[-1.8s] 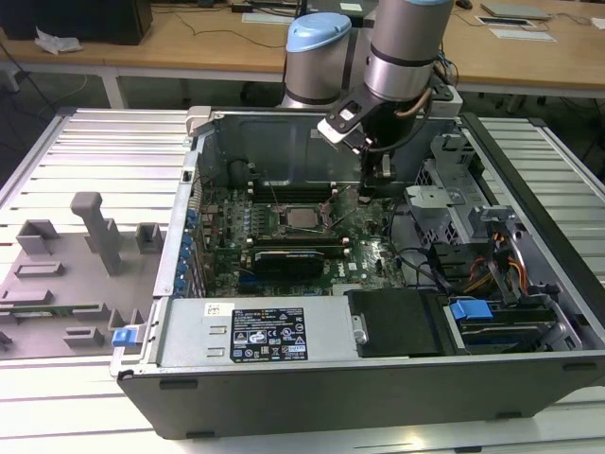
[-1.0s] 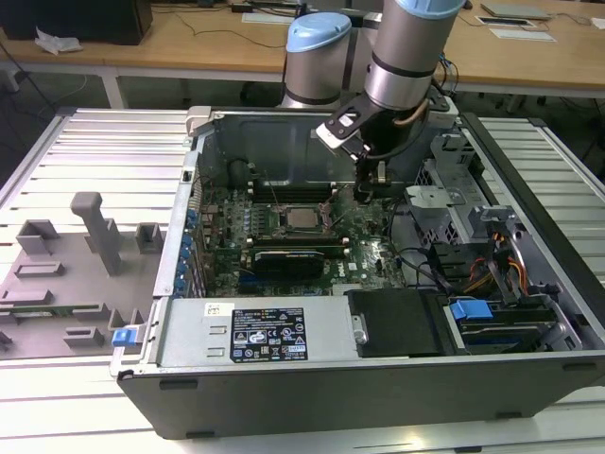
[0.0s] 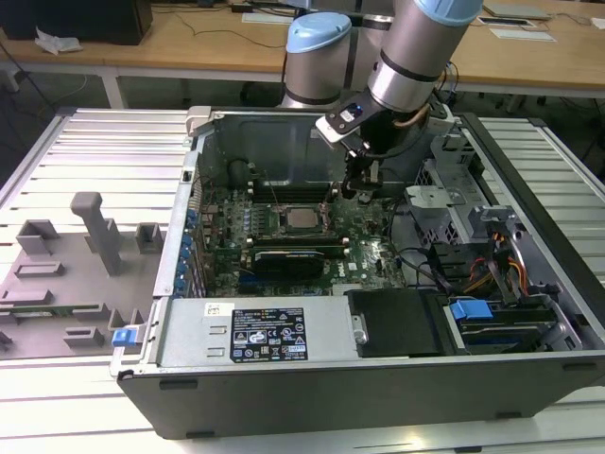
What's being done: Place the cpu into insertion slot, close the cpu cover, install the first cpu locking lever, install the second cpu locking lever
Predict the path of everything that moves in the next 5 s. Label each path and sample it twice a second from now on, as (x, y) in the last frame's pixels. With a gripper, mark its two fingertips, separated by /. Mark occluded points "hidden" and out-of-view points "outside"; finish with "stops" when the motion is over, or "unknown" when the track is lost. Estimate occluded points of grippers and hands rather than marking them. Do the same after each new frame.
metal cpu locking lever: (336, 212) (330, 212) (327, 212) (325, 212) (325, 212) (325, 212) (323, 213) (322, 214) stops
gripper: (346, 196)/(345, 195) (343, 196)/(343, 195) (331, 195)/(331, 195) (335, 197)/(335, 197) (338, 198)/(338, 198) (335, 200)/(335, 200) (331, 202)/(330, 202) (326, 206)/(326, 206) (323, 208)/(323, 208) (317, 209)/(317, 209) (316, 209)/(316, 209)

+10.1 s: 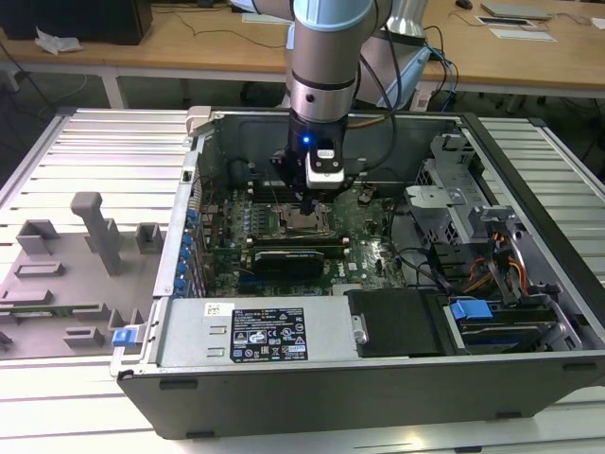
metal cpu locking lever: (315, 218) (315, 218) (315, 218) (315, 218) (315, 219) (314, 219) (313, 219) (311, 221) (309, 223) (307, 225) (305, 228)
gripper: (307, 212)/(307, 212) (307, 212)/(307, 212) (307, 212)/(307, 212) (307, 212)/(307, 212) (311, 213)/(310, 213) (313, 213)/(313, 213) (312, 215)/(312, 215) (306, 217)/(305, 217) (294, 217)/(293, 217) (288, 219)/(287, 219) (285, 220)/(285, 221)

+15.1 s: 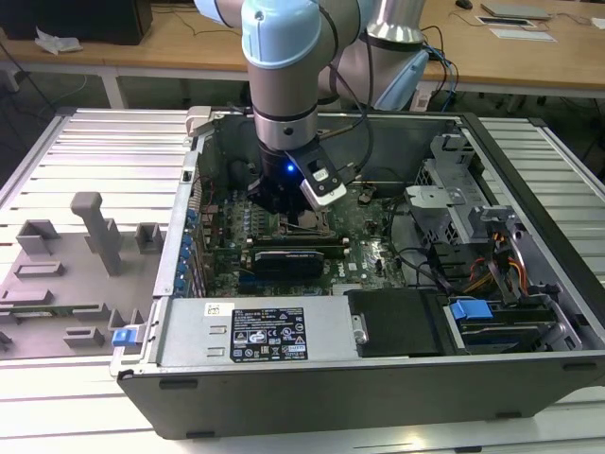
gripper: (293, 225)/(293, 225) (294, 223)/(293, 223) (294, 221)/(293, 221) (292, 219)/(292, 219) (288, 219)/(288, 219) (286, 221)/(286, 221) (286, 223)/(286, 223) (288, 223)/(288, 223) (290, 222)/(289, 222) (290, 218)/(289, 218) (290, 213)/(290, 213)

